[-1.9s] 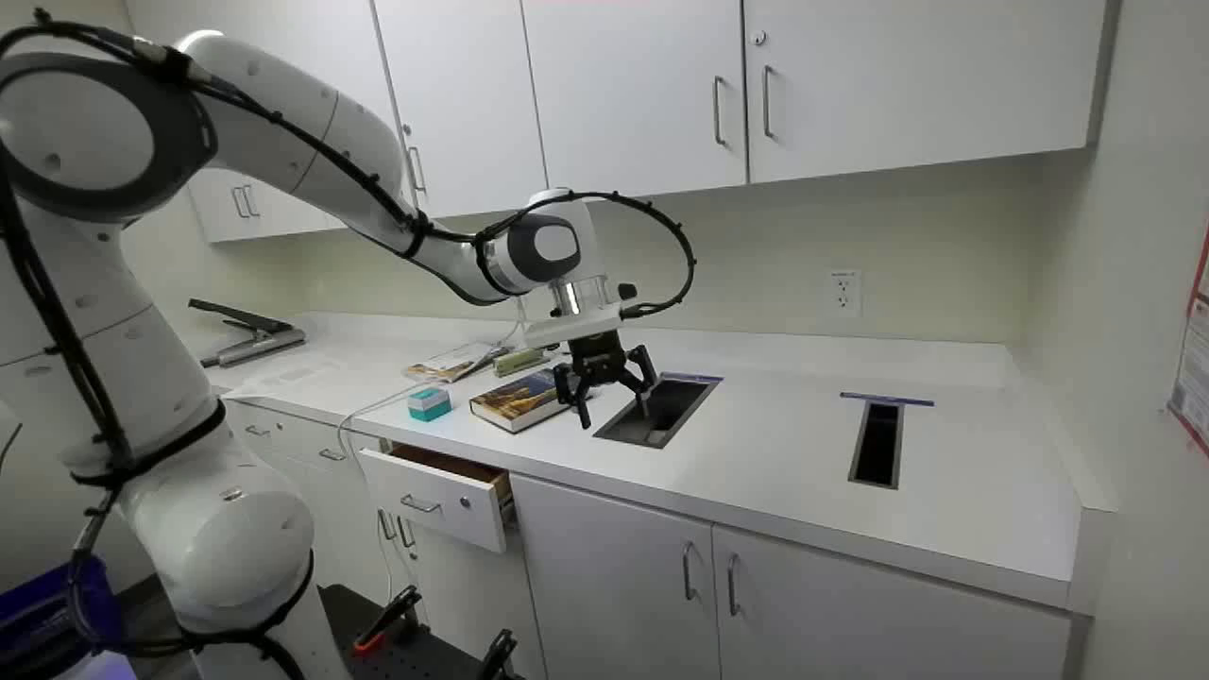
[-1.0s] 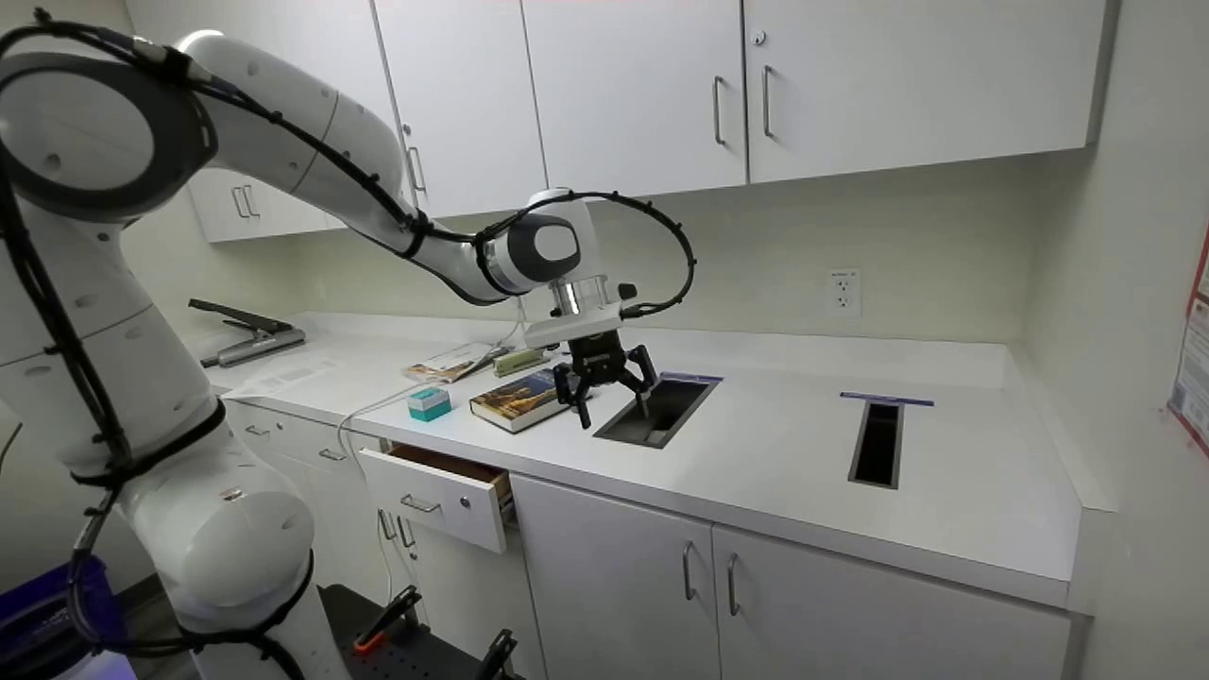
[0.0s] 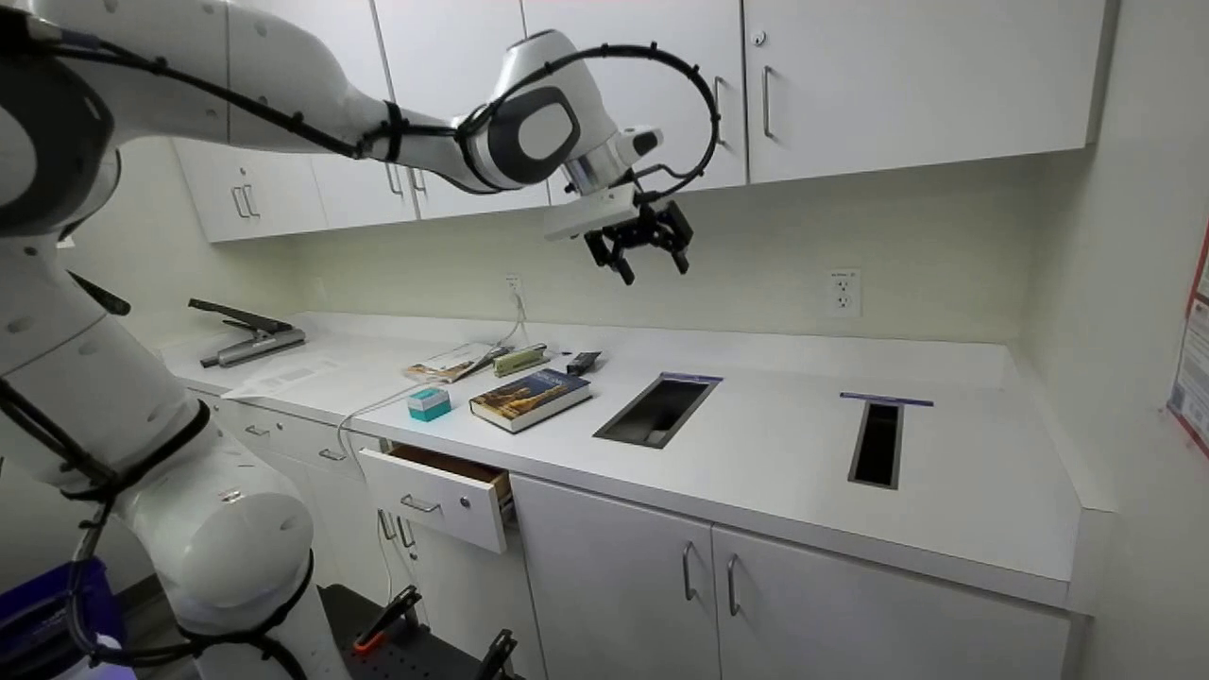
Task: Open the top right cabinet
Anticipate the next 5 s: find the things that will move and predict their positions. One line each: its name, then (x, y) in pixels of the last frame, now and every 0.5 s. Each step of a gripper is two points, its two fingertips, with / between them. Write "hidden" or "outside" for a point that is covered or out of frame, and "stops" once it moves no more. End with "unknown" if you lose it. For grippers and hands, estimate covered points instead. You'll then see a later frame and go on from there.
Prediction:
gripper: (683, 267)/(633, 279) (691, 232)/(641, 246) (705, 192)/(655, 202) (747, 112)/(694, 123) (783, 98)/(728, 112) (783, 93)/(729, 108) (783, 93)/(729, 108) (786, 90)/(731, 106) (782, 77)/(727, 90) stops

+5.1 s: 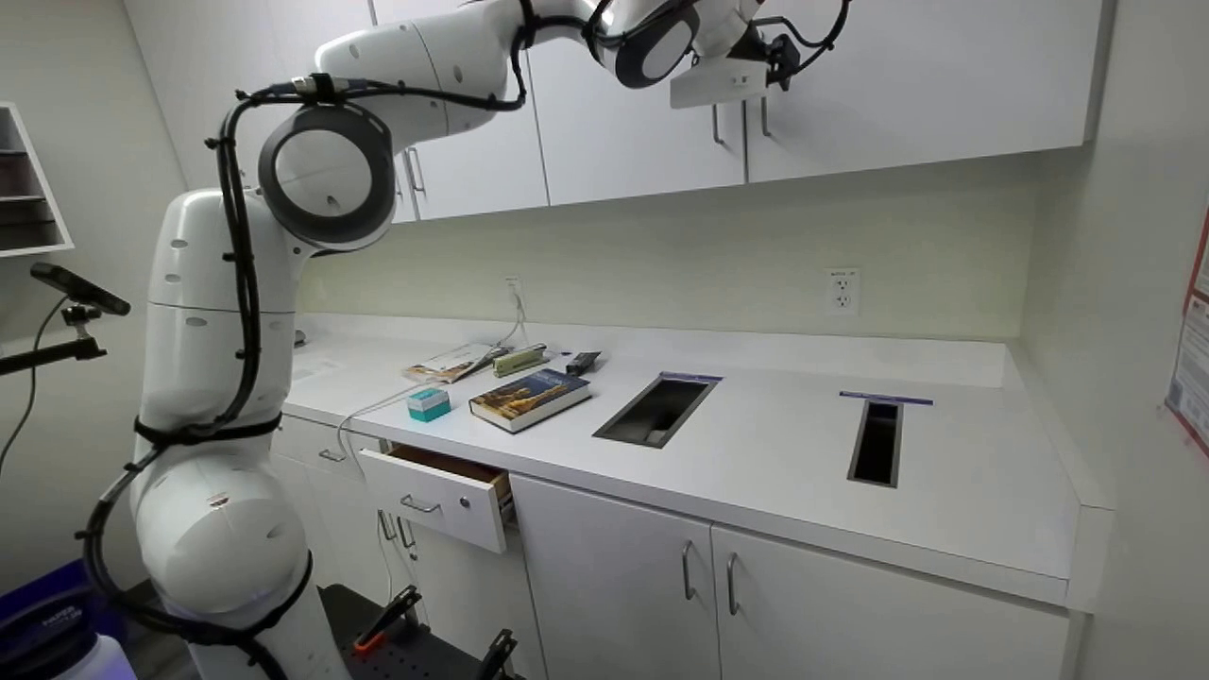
white cabinet door with metal handle: (918, 81) (918, 81) (918, 81) (918, 81) (918, 81) (916, 83) (918, 83) (957, 80) stops
gripper: (783, 85)/(731, 95) (781, 91)/(750, 98) (767, 90)/(761, 91) (767, 90)/(761, 91) (767, 87)/(761, 88) (767, 79)/(761, 80) (790, 60)/(782, 62) outside/(898, 3) (896, 34)/(828, 46) outside/(763, 14) outside

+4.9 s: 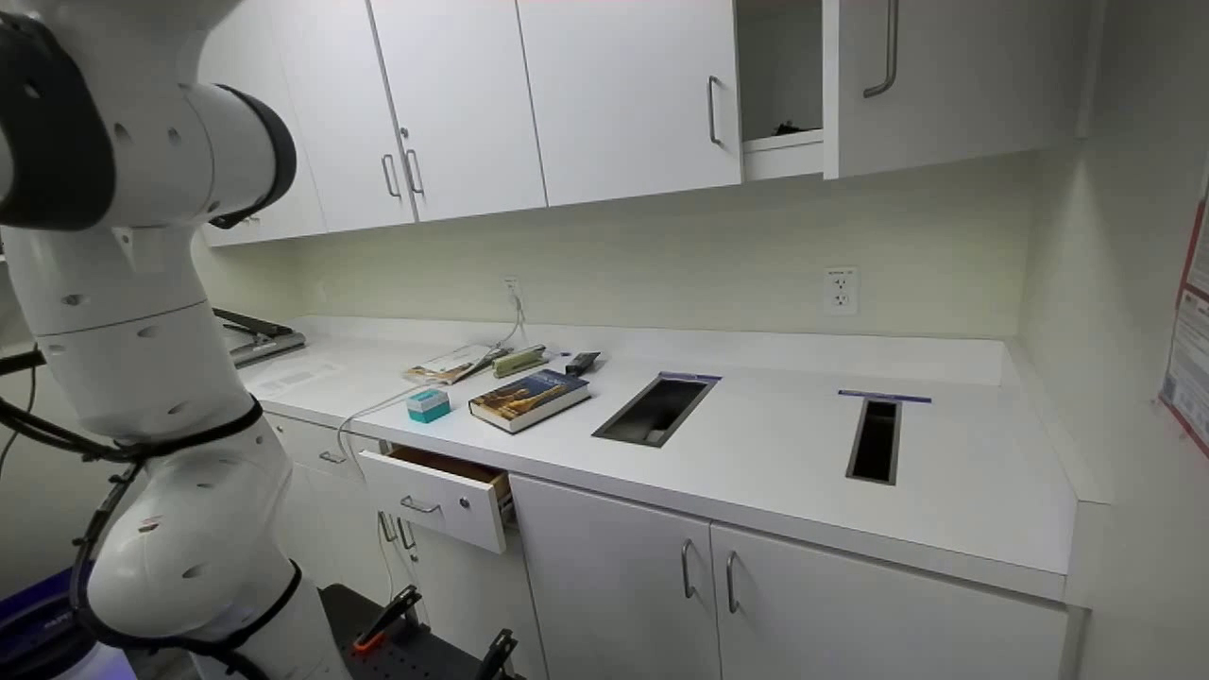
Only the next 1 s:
gripper: outside outside (733, 11)/(677, 60)

